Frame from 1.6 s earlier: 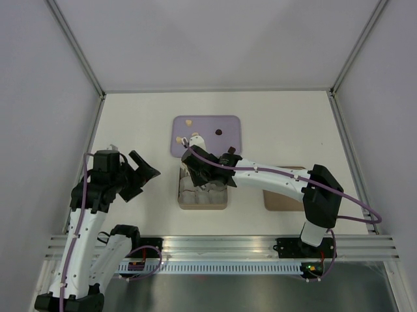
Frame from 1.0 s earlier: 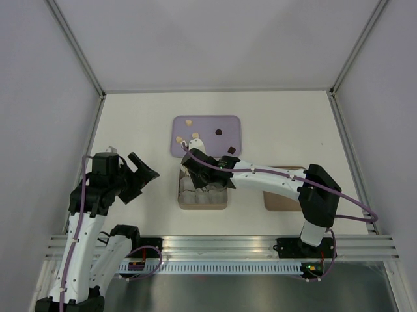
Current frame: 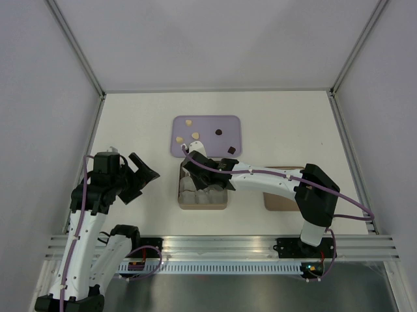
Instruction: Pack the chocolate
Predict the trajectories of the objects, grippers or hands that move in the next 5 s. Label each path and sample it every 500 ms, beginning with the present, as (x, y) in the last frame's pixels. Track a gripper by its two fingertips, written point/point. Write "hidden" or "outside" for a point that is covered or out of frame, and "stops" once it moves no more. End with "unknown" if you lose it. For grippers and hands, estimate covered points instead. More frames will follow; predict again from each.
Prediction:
white-tipped metal tongs: (195, 181) (196, 181) (196, 182) (197, 183) (197, 182) (196, 181) (196, 181) (196, 177) (204, 174) (205, 141) (202, 141)
robot's right gripper: (196, 182)/(201, 179) (195, 181)/(199, 179) (197, 182)/(201, 180) (197, 183)/(201, 181) (197, 183)/(201, 181) (196, 182)/(201, 180) (196, 182)/(201, 179) (196, 179)/(201, 177) (201, 174)/(206, 172) (203, 142)/(208, 140) (202, 145)/(207, 143)

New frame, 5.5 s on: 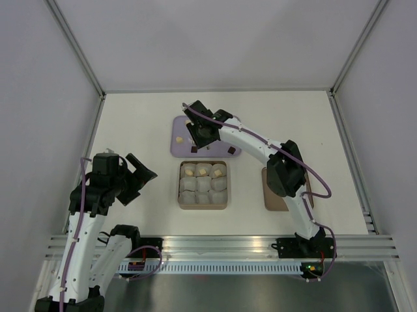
white chocolate piece: hidden hidden hidden (199, 127) (206, 136) (196, 161) (189, 180) (190, 186) stops
white-tipped metal tongs: (199, 141) (198, 140) (202, 137) (206, 135) (215, 142) (205, 167) (199, 184) (198, 184) (192, 169) (193, 147) (189, 140)
robot's left gripper: (139, 192)/(155, 174) (139, 192)/(155, 174) (139, 192)/(155, 175) (139, 192)/(155, 175) (141, 193)/(157, 176) (143, 201)/(159, 183) (143, 204)/(160, 186) (141, 209)/(158, 191) (140, 210)/(157, 191) (138, 207)/(155, 189) (137, 206)/(154, 188)
robot's right gripper: (200, 146)/(205, 143) (200, 144)/(206, 141) (201, 141)/(205, 139) (205, 136)/(209, 134) (214, 145)/(218, 144) (205, 173)/(209, 171) (199, 188)/(203, 185) (197, 187)/(202, 183) (188, 170)/(192, 167) (189, 140)/(193, 137) (189, 141)/(194, 137)

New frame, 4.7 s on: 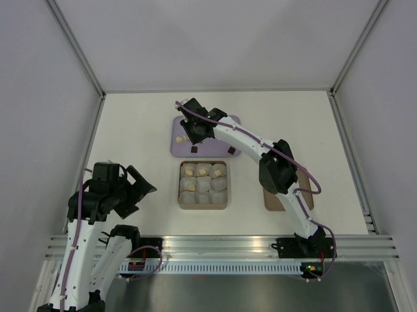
white chocolate piece: (179, 139) (179, 139) (179, 139) (179, 139) (180, 139) (181, 139) (184, 137) (198, 148) (202, 174) (203, 183) (203, 186)
white-tipped metal tongs: (193, 139) (188, 140) (187, 142) (186, 142) (187, 143) (190, 144) (192, 142) (209, 156) (213, 181) (214, 189) (214, 191)
robot's right gripper: (193, 141)/(197, 139) (188, 140)/(192, 137) (186, 144)/(191, 140) (188, 144)/(191, 142) (188, 145)/(194, 140) (190, 145)/(194, 142) (194, 144)/(197, 141) (211, 155)/(215, 152) (215, 188)/(218, 185) (215, 191)/(219, 188) (215, 193)/(218, 190)

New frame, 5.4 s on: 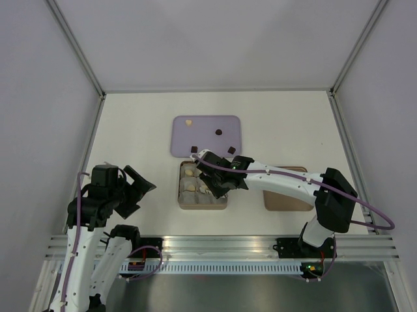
white chocolate piece: (188, 122) (188, 122) (188, 122) (188, 122) (188, 122) (188, 122) (188, 122) (193, 121) (203, 119) (209, 163) (216, 182)
white-tipped metal tongs: (213, 192) (210, 190) (205, 160) (197, 124) (197, 123) (196, 125) (194, 127) (200, 127) (210, 127) (219, 170) (225, 188)
robot's right gripper: (214, 194)/(218, 191) (210, 190)/(217, 185) (203, 168)/(207, 164) (194, 121)/(199, 119) (192, 123)/(197, 120) (193, 124)/(198, 121) (193, 127)/(198, 124) (193, 127)/(197, 125) (209, 126)/(214, 124) (219, 172)/(223, 170) (224, 188)/(228, 186)

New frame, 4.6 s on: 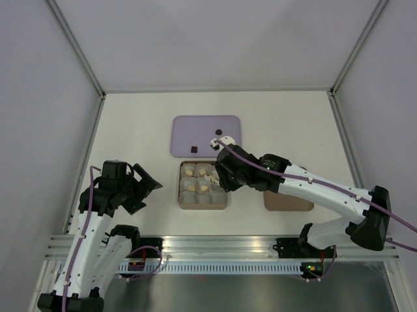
white chocolate piece: (211, 177) (217, 183) (217, 183) hidden hidden hidden hidden hidden (221, 187) stops
white-tipped metal tongs: (221, 183) (225, 188) (224, 189) (224, 189) (224, 190) (224, 190) (225, 173) (225, 156) (228, 138) hidden (222, 133)
robot's right gripper: (221, 184)/(226, 181) (224, 189)/(228, 186) (224, 188)/(228, 186) (224, 189)/(229, 187) (224, 191)/(229, 189) (224, 190)/(229, 188) (223, 187)/(228, 185) (214, 165)/(219, 163) (228, 140)/(233, 139) (223, 135)/(229, 133) (221, 135)/(227, 133)

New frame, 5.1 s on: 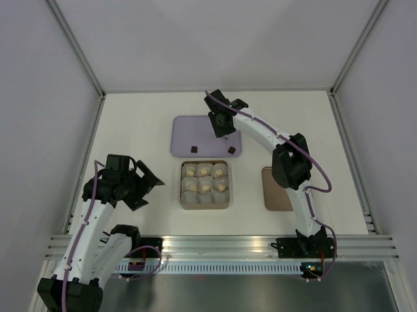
round dark chocolate: hidden hidden (218, 127) (200, 152) (204, 187) hidden hidden hidden hidden hidden hidden
white-tipped metal tongs: (222, 133) (221, 132) (223, 131) (210, 159) (214, 191) (224, 199) (224, 200) (223, 199) stops
robot's right gripper: (221, 135)/(227, 134) (220, 133)/(225, 132) (222, 131)/(226, 130) (209, 156)/(213, 154) (210, 196)/(214, 193) (226, 200)/(231, 197) (225, 201)/(229, 198) (223, 199)/(228, 196) stops

